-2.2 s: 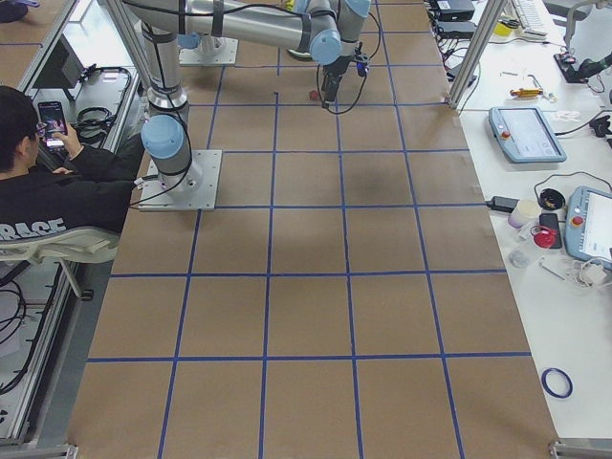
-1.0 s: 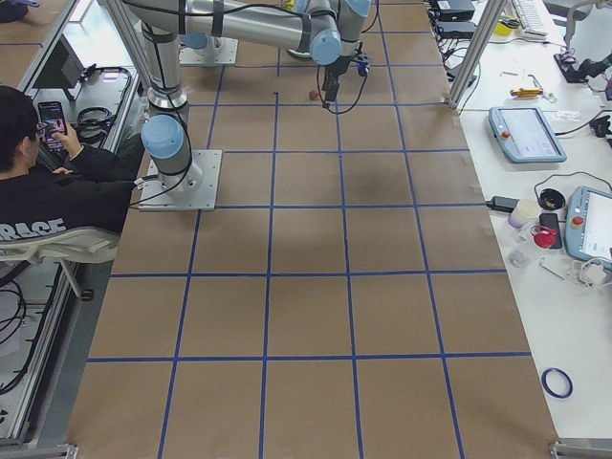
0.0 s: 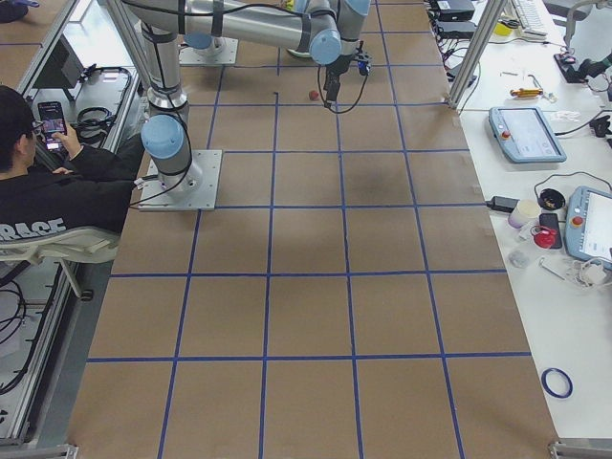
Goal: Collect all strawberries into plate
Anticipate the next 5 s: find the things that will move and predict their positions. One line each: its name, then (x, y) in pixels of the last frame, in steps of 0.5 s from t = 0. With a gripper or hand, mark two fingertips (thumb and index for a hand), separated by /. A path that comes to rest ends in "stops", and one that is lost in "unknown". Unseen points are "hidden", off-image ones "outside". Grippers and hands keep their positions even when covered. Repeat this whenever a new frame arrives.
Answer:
robot's left gripper: (315, 29)/(313, 42) (324, 35)/(324, 49) (322, 50)/(325, 64) (317, 68)/(322, 81) (315, 82)/(319, 94) (313, 87)/(316, 98) (313, 93)/(314, 97) (317, 85)/(318, 90) (319, 57)/(320, 61) (310, 36)/(309, 41) (318, 31)/(317, 41)

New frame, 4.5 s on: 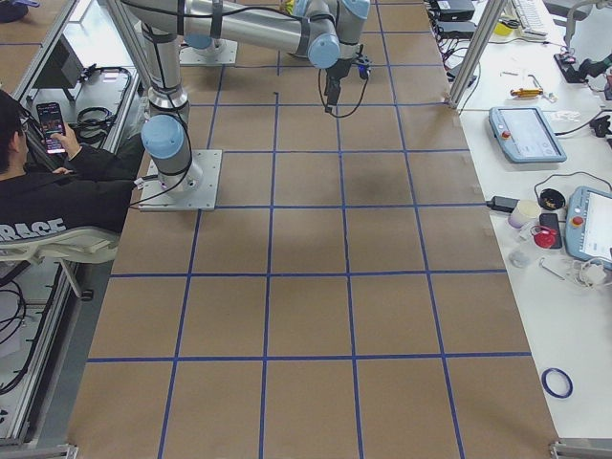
person's right hand: (52, 136)/(65, 124) (52, 136)/(65, 124) (52, 136)/(65, 124) (52, 136)/(65, 124) (54, 135)/(67, 123) (59, 132)/(73, 121) (64, 129)/(79, 118) (69, 119)/(85, 110) (75, 100)/(91, 94) (77, 88)/(93, 83) (76, 83)/(92, 79)
robot's left gripper: (309, 36)/(309, 40) (319, 30)/(318, 41) (334, 12)/(334, 27) outside/(343, 14) (339, 5)/(336, 20) (322, 7)/(321, 19) outside/(324, 4) outside outside outside/(325, 6) outside/(325, 6)
robot's right gripper: (327, 97)/(327, 112) (327, 96)/(327, 112) (328, 97)/(327, 112) (328, 94)/(326, 109) (326, 91)/(323, 105) (330, 88)/(326, 102) (331, 71)/(328, 86) (328, 68)/(329, 84) (327, 67)/(328, 84) stops

